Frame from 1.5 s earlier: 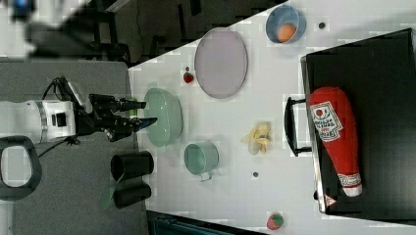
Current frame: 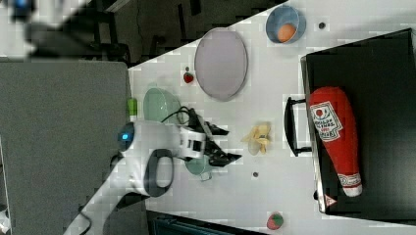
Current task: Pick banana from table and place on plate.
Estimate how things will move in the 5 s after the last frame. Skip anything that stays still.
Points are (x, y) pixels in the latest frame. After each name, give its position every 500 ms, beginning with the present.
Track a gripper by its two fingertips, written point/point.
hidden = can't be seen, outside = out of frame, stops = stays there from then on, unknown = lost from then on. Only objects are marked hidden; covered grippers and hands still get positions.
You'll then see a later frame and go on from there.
peeled toy banana: (259, 138) (259, 138) (259, 138) (254, 135) (248, 132) (217, 127) (195, 107) (183, 75) (190, 67) (207, 72) (223, 77)
black robot gripper: (228, 132)/(241, 156) (240, 132)/(254, 156) (252, 132)/(266, 155) (251, 131)/(262, 149) (245, 130)/(252, 141) (211, 125)/(219, 137) (187, 105)/(198, 117) (177, 76)/(189, 86) (178, 63)/(192, 75) (186, 61)/(201, 75) (191, 61)/(206, 77)

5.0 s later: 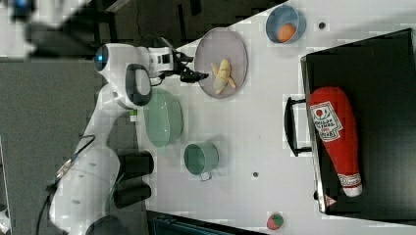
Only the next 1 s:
black robot gripper: (194, 59)/(209, 75) (164, 79)/(178, 100) (132, 94)/(149, 120)

